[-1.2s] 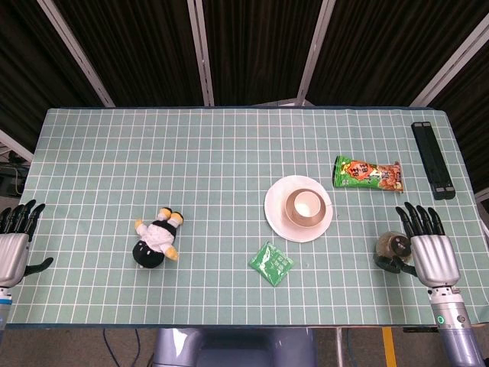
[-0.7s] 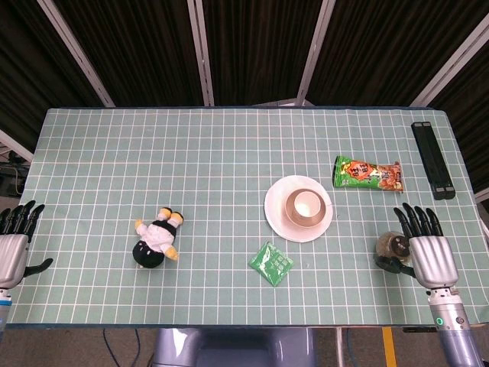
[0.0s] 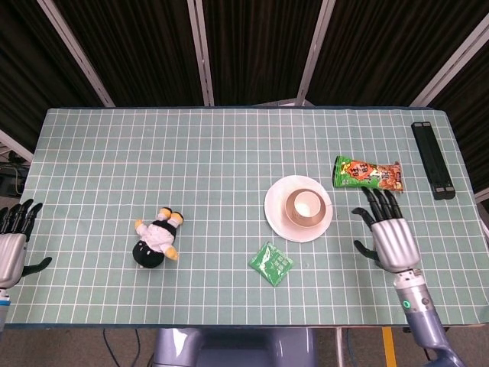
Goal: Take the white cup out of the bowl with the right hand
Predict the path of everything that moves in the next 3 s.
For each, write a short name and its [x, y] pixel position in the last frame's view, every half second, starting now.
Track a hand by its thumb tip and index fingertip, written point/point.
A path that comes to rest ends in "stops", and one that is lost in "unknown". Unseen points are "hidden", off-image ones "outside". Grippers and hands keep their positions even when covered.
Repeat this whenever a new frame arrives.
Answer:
white cup: [307, 204] [307, 204] [307, 204] [306, 204] [320, 196] [355, 203] [364, 211]
right hand: [355, 242]/[352, 212] [316, 226]/[313, 207] [311, 223]/[310, 209] [308, 218]/[308, 214] [323, 210]/[323, 206] [358, 215]/[358, 211] [366, 224]/[365, 219]

